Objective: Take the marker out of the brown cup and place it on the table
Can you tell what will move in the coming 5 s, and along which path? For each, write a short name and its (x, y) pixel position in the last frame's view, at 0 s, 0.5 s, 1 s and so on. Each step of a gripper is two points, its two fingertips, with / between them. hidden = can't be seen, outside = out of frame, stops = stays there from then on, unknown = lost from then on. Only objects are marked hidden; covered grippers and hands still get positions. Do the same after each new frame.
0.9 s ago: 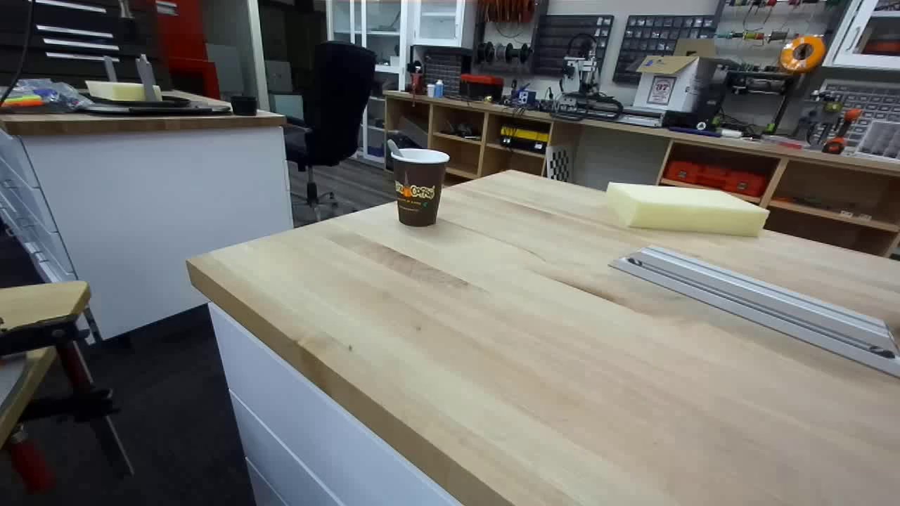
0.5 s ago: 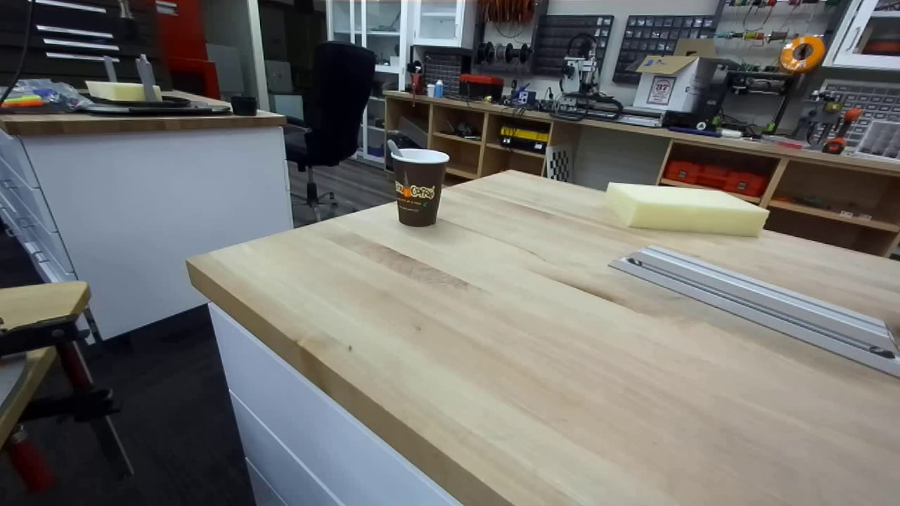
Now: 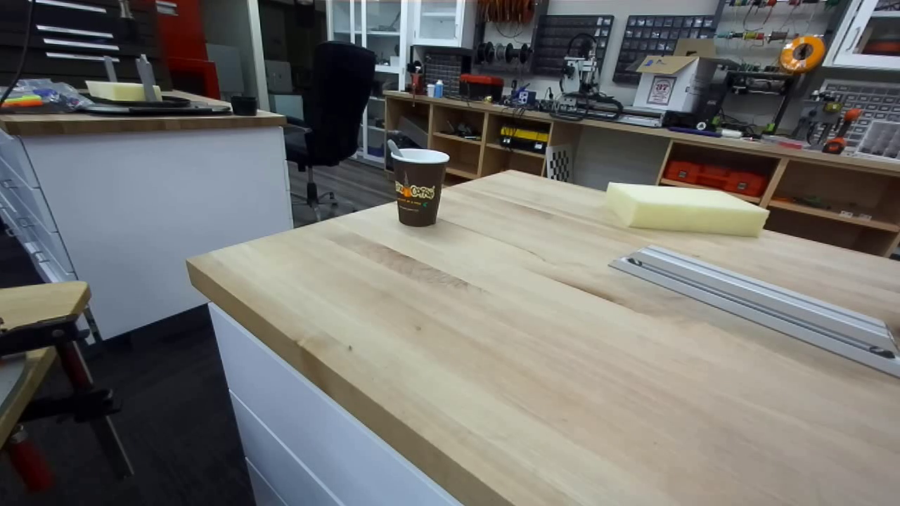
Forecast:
black robot gripper: outside (335, 84)/(360, 84) (360, 104)/(385, 105) (397, 132)/(422, 136) (415, 145)/(435, 148) (410, 147)/(436, 150) (398, 146)/(431, 149) (389, 144)/(419, 148) (388, 145)/(405, 148) (390, 143)/(398, 146) (390, 138)/(397, 141)

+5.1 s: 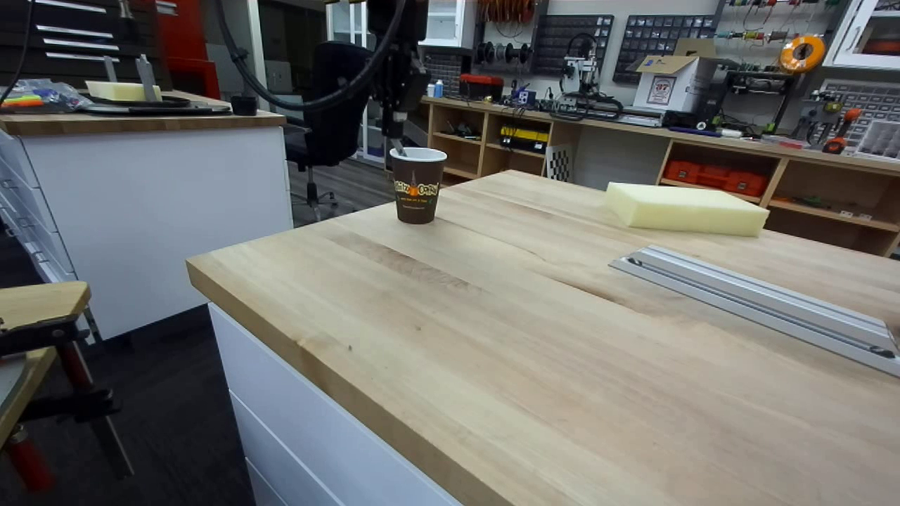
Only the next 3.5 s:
gray marker with black cap: (412, 177) (418, 159) (416, 138) (438, 106) (478, 100) (494, 142) (403, 263) (399, 266)
black robot gripper: (390, 136)/(397, 139) (395, 122)/(404, 125) (395, 101)/(405, 104) (410, 64)/(421, 65) (443, 54)/(456, 54) (471, 60)/(484, 61) (464, 53)/(478, 56) (471, 31)/(487, 34)

